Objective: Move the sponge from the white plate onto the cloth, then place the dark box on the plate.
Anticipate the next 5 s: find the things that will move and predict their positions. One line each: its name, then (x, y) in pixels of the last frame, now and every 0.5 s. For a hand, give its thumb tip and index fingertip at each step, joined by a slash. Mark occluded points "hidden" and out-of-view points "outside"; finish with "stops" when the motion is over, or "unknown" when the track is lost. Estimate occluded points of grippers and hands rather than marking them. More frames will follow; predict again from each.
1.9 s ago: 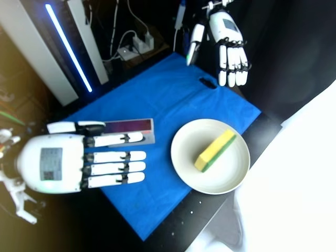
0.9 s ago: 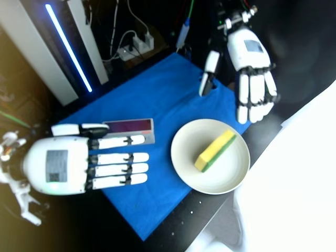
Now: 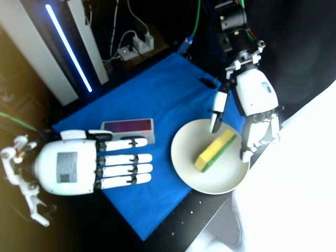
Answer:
yellow and green sponge: (215, 151) (213, 148) (214, 140) (208, 113) (188, 78) (175, 78) (173, 82) (174, 88) (176, 96) stops
left robot hand: (112, 134)/(147, 142) (114, 135)/(148, 142) (115, 136)/(148, 142) (115, 136)/(148, 141) (115, 131)/(148, 140) (116, 129)/(149, 140) (113, 122)/(149, 134) (104, 106)/(146, 116) (93, 84)/(143, 92) (93, 83)/(146, 98) (102, 94)/(151, 114)
right robot hand: (212, 132)/(245, 162) (213, 132)/(235, 152) (217, 124)/(231, 139) (214, 97)/(222, 112) (195, 66)/(199, 78) (181, 68)/(183, 81) (175, 71)/(186, 97) (173, 67)/(194, 96) (170, 60)/(201, 82) (170, 57)/(202, 76) (170, 57)/(202, 76)

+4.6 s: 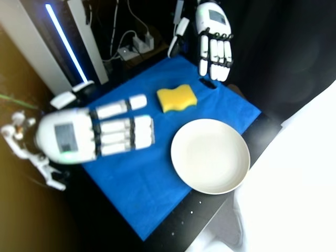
left robot hand: (94, 83)/(146, 100) (103, 97)/(152, 118) (108, 103)/(154, 122) (111, 113)/(151, 124) (112, 116)/(146, 124) (113, 123)/(139, 127) (112, 122)/(138, 120) (118, 115)/(150, 111) (140, 114)/(178, 109) (172, 118)/(214, 112) (198, 124)/(242, 121)
right robot hand: (170, 57)/(202, 76) (170, 57)/(202, 77) (170, 59)/(202, 79) (171, 60)/(202, 80) (171, 60)/(202, 81) (171, 61)/(202, 81) (172, 61)/(203, 82) (172, 62)/(203, 82) (172, 63)/(203, 83) (172, 64)/(201, 84) (171, 66)/(199, 85)

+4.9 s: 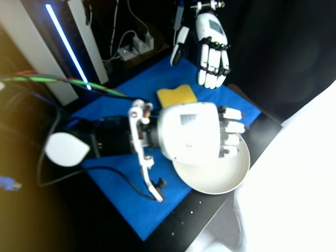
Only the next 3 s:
dark grey box: hidden (209, 150) (211, 151) (218, 158) (216, 158) stops
left robot hand: (197, 121)/(243, 115) (198, 134)/(236, 140) (196, 130)/(237, 143) (190, 109)/(248, 128) (152, 92)/(212, 99) (108, 87)/(156, 91) (77, 96)/(106, 107)
right robot hand: (172, 66)/(201, 85) (168, 66)/(196, 84) (166, 66)/(194, 84) (164, 65)/(193, 84) (164, 60)/(195, 77) (168, 51)/(205, 60) (173, 40)/(219, 43)

